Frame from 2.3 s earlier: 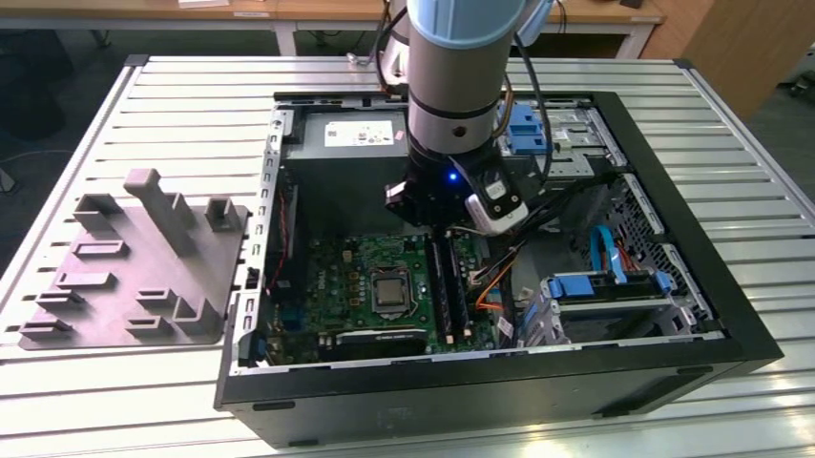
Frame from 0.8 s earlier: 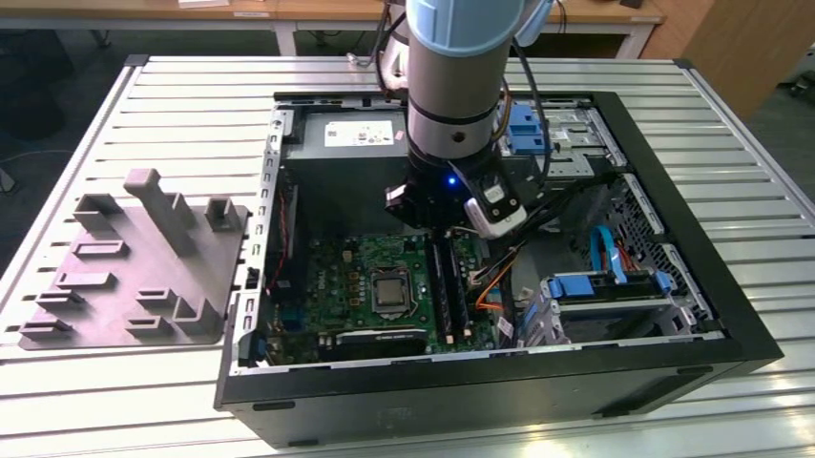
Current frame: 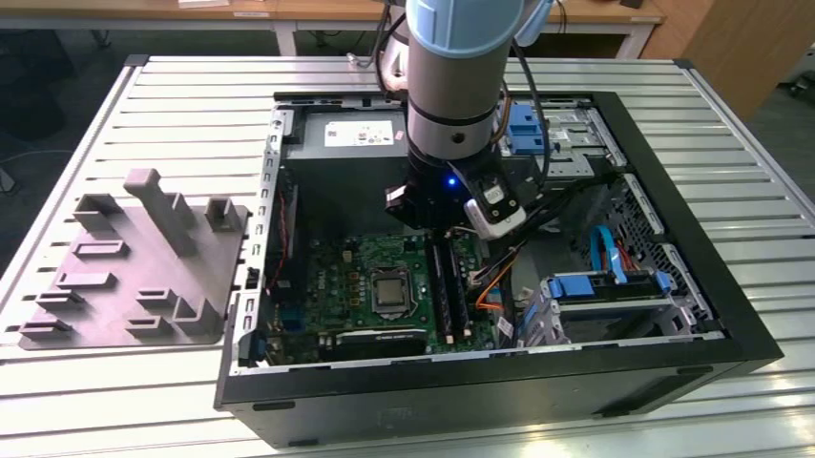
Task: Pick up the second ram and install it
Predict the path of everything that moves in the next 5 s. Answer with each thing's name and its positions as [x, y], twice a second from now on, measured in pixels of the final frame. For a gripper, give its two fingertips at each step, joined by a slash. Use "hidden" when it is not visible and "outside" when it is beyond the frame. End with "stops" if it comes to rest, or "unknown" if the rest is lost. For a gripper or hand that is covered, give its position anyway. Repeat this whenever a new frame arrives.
gripper: [439, 244]/[439, 244] [439, 244]/[439, 244] [439, 244]/[439, 244] [439, 243]/[439, 243] [440, 238]/[440, 238] [441, 233]/[441, 233] [442, 230]/[441, 230] [442, 235]/[442, 235] [443, 243]/[443, 243] [444, 253]/[444, 253] [446, 262]/[446, 262]

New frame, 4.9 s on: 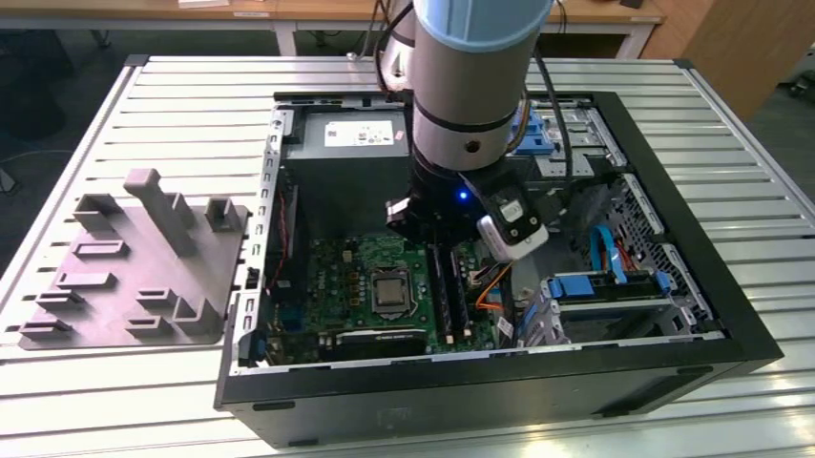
gripper: [445, 261]/[445, 261] [447, 270]/[447, 270] [448, 279]/[448, 279] [449, 286]/[449, 286] [449, 288]/[449, 288] [449, 290]/[449, 290] [450, 291]/[449, 291] [449, 295]/[449, 295] stops

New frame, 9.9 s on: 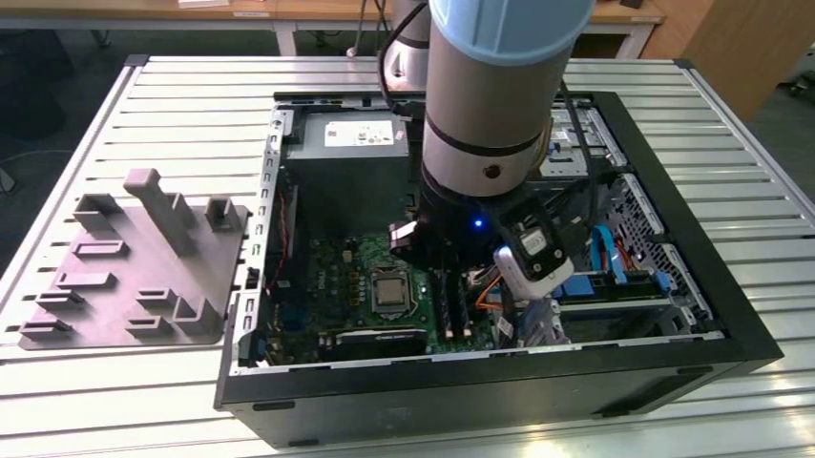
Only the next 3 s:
gripper: [453, 286]/[453, 286] [452, 283]/[452, 283] [451, 275]/[450, 275] [449, 267]/[449, 267] [449, 263]/[449, 263] stops

